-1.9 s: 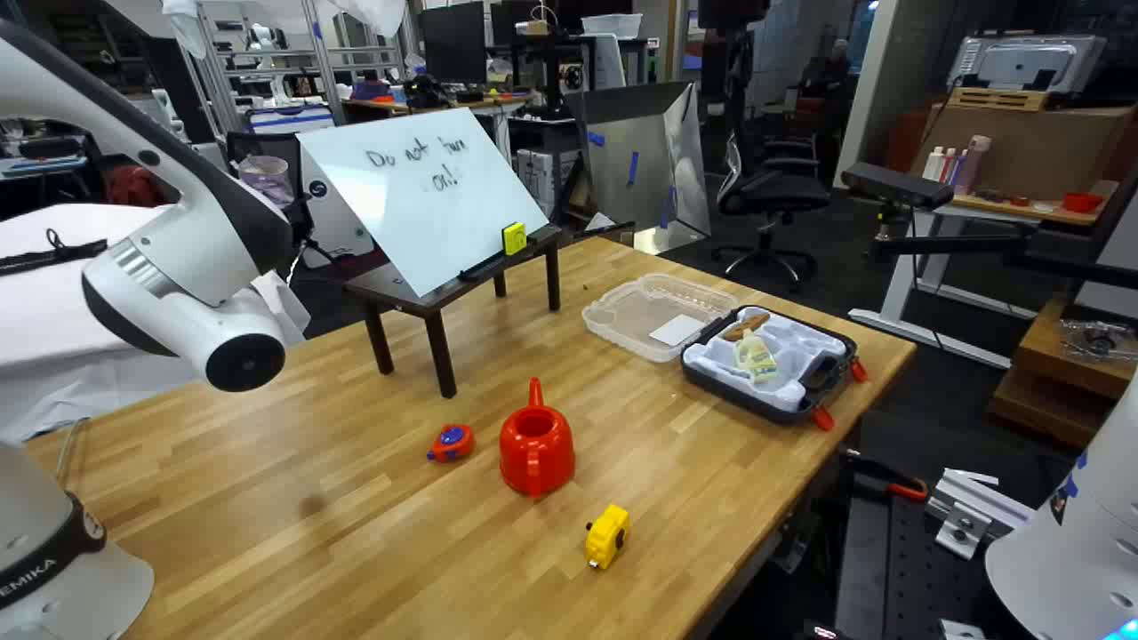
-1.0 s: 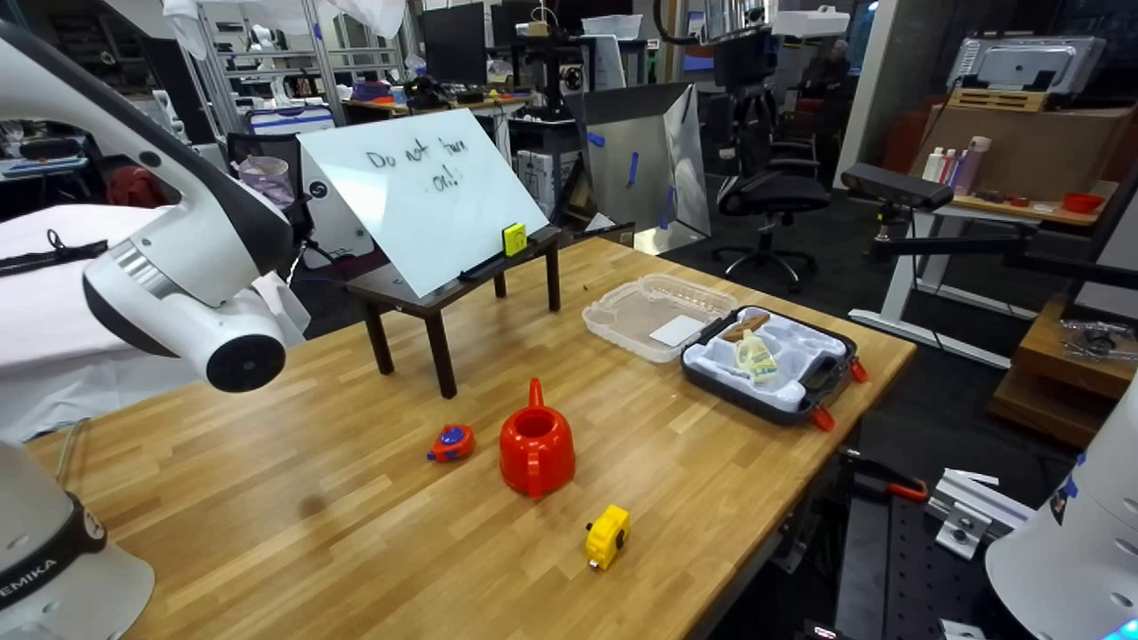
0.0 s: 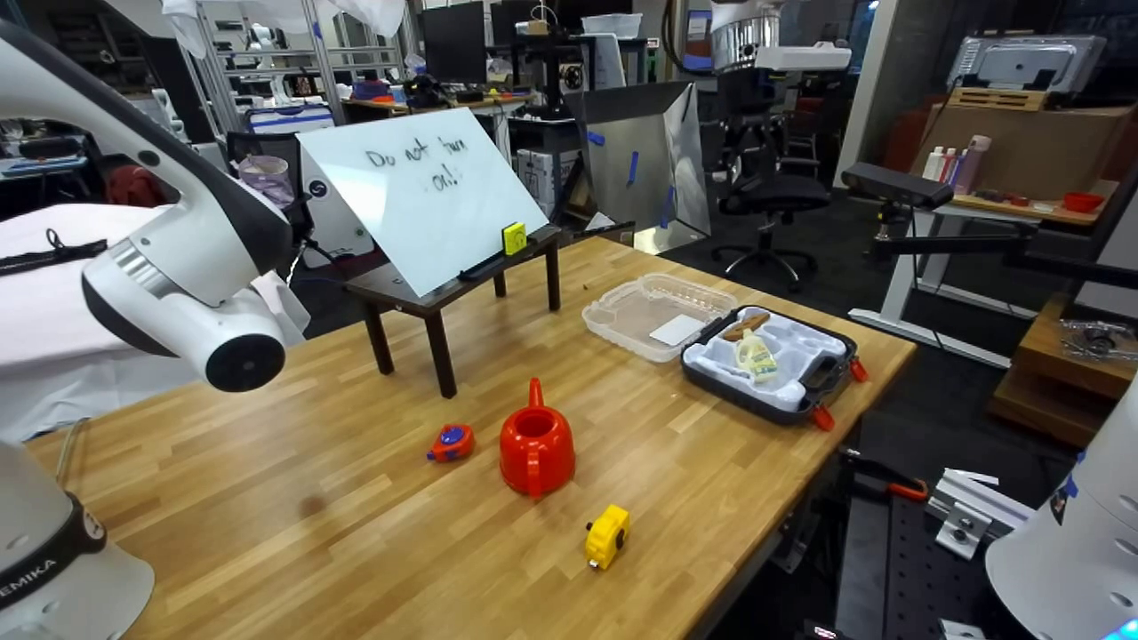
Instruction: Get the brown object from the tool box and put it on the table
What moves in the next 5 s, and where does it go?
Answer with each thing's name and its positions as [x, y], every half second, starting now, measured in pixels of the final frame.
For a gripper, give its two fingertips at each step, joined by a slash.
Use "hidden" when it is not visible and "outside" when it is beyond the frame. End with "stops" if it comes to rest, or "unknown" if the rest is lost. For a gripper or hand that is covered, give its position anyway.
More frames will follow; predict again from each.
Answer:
gripper: [767, 190]/[728, 198] [799, 213]/[752, 221] [798, 213]/[751, 220] [783, 241]/[731, 240] [783, 244]/[731, 241] [781, 245]/[729, 242] [784, 267]/[735, 259] [789, 270]/[745, 259] [789, 270]/[745, 259] [796, 293]/[752, 284] [794, 310]/[750, 302]

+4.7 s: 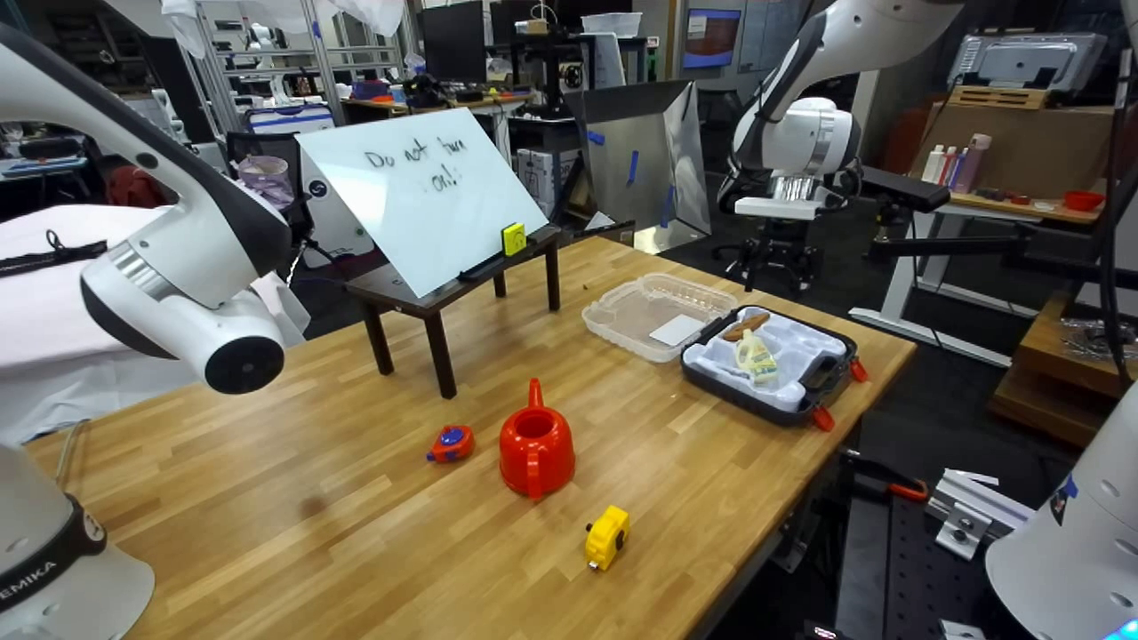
gripper: [797, 301]/[752, 292] [793, 315]/[749, 307] [786, 325]/[742, 317] [789, 327]/[745, 320] [791, 327]/[747, 322] [789, 328]/[744, 323] [789, 329]/[744, 324] [780, 332]/[744, 328] [766, 333]/[754, 332] [761, 331]/[756, 330] [753, 309]/[747, 308]

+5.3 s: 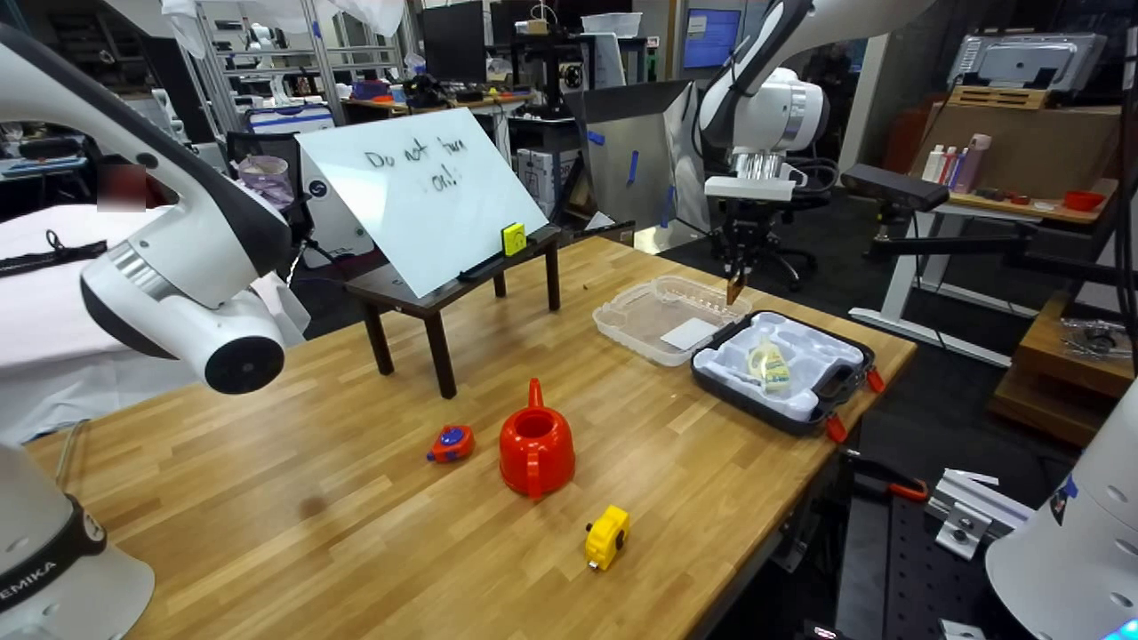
brown wooden block with holes: [736, 286] [713, 302] [718, 318] [732, 326] [734, 329] [688, 358] [665, 374] [649, 387] [638, 398] [619, 400] [616, 404]
gripper: [741, 286]/[735, 285] [716, 297]/[709, 297] [723, 316]/[716, 317] [739, 327]/[732, 328] [739, 328]/[733, 329] [694, 355]/[688, 356] [669, 385]/[663, 386] [651, 390]/[646, 391] [644, 397]/[639, 398] [622, 398]/[616, 399] [622, 404]/[616, 405]

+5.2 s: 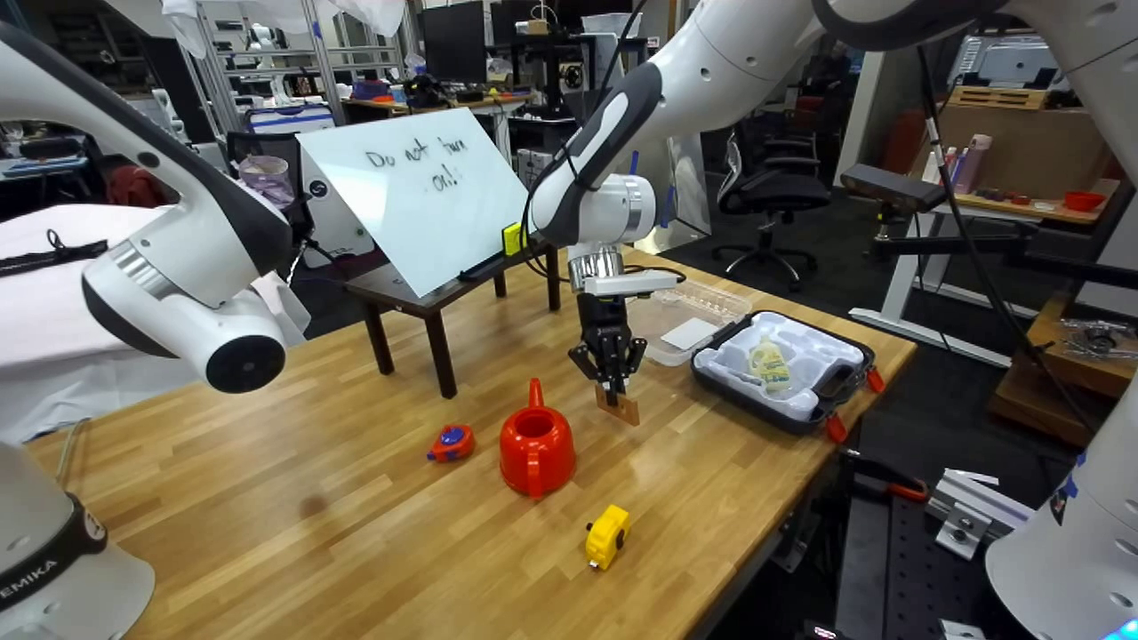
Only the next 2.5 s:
brown wooden block with holes: [617, 405] [617, 406] [615, 421] [608, 427] [601, 433] [596, 437]
gripper: [622, 403]/[616, 405] [622, 403]/[616, 405] [625, 403]/[613, 405] [647, 386]/[610, 393] [693, 359]/[647, 365] [696, 360]/[651, 365]

